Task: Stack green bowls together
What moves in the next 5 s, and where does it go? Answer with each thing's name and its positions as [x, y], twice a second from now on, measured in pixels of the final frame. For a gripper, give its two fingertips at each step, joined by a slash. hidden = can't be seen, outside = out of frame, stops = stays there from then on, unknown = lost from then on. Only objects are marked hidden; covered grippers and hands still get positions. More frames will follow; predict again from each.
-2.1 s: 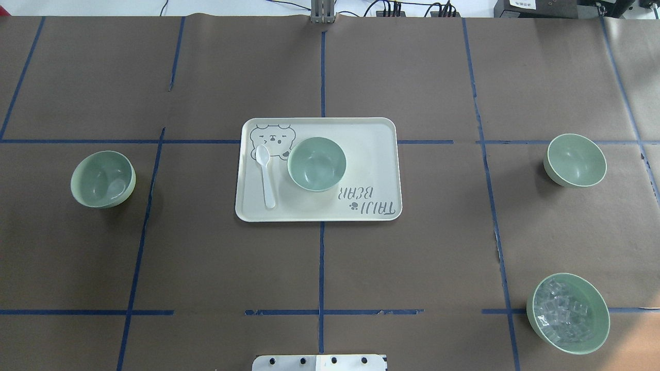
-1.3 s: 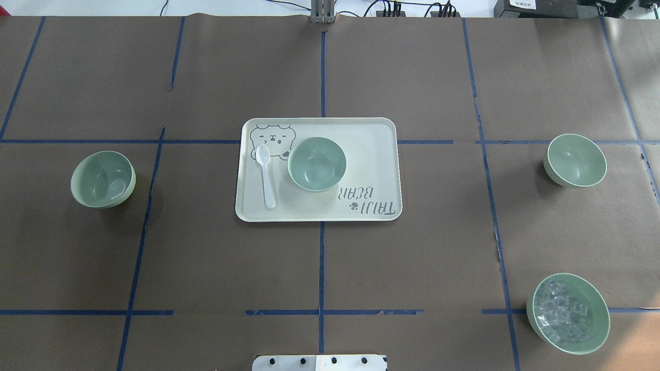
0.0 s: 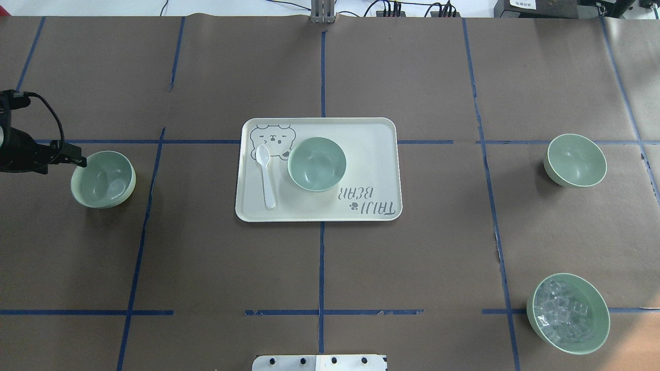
green bowl: [103, 179] [103, 179] [105, 176] [107, 172] [122, 144] [141, 126] [160, 111] [191, 115] [242, 132] [276, 140] [311, 149]
green bowl: [574, 161] [574, 161] [574, 161] [574, 161] [574, 161] [574, 161] [574, 161] [571, 166] [566, 158] [563, 148] [560, 138]
robot's left gripper: [53, 173]/[89, 167] [63, 181]/[96, 176] [80, 180]/[90, 179] [86, 179]/[88, 179] [99, 155]/[101, 154] [125, 133]/[127, 132] [136, 127]/[138, 126] [171, 134]/[173, 133] [238, 156]/[240, 155] [278, 161]/[280, 160] [292, 166]/[294, 165]
robot's right gripper: outside outside outside [659, 110]/outside [613, 127]/[650, 131] [591, 155]/[624, 157] [586, 165]/[613, 166] [588, 166]/[590, 166] [584, 157]/[586, 158] [579, 146]/[581, 146] [575, 140]/[577, 141]

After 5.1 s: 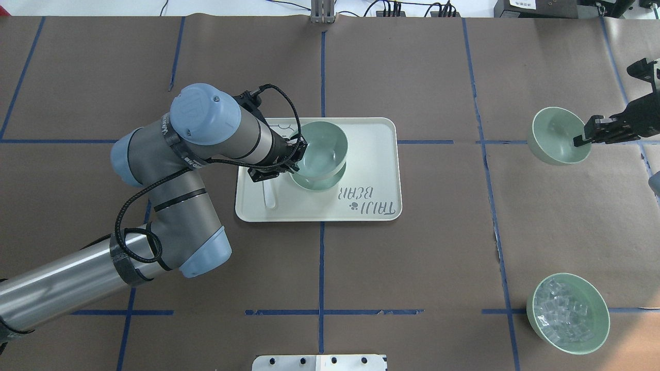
green bowl: [318, 150] [317, 160] stops
green bowl: [559, 136] [558, 134] [541, 113] [478, 89] [399, 92] [329, 112] [308, 141] [311, 146] [313, 151] [315, 156] [316, 157]
robot's left gripper: [293, 168]/[295, 166] [289, 176]/[305, 165] [267, 164]/[300, 142] [223, 126]/[259, 108] [149, 90]/[190, 78] [78, 71]/[121, 66] [51, 65]/[94, 62] [50, 65]/[93, 61] [49, 65]/[93, 62] [46, 68]/[89, 66] [11, 73]/[54, 74]
robot's right gripper: [575, 140]/[576, 140] [575, 138]/[576, 139] [561, 124]/[562, 124] [496, 96]/[498, 97] [416, 96]/[418, 97] [352, 122]/[354, 123] [337, 147]/[339, 147] [338, 152]/[340, 152] [330, 146]/[355, 150] [348, 129]/[386, 136] [430, 114]/[468, 118]

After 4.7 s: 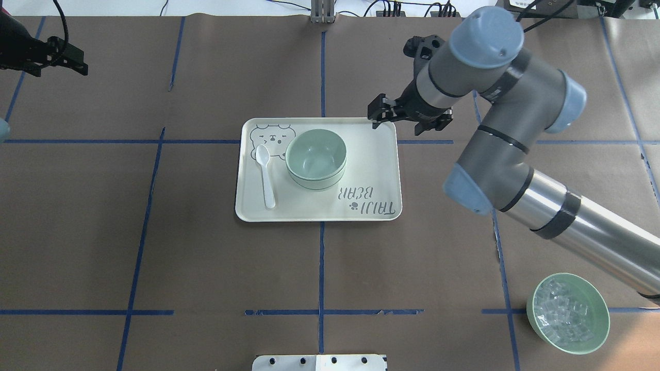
robot's left gripper: [40, 71]/[84, 70] outside/[31, 79] outside outside outside outside stops
robot's right gripper: [372, 124]/[410, 130] [464, 115]/[501, 116] [585, 126]/[621, 119] outside outside outside outside outside stops

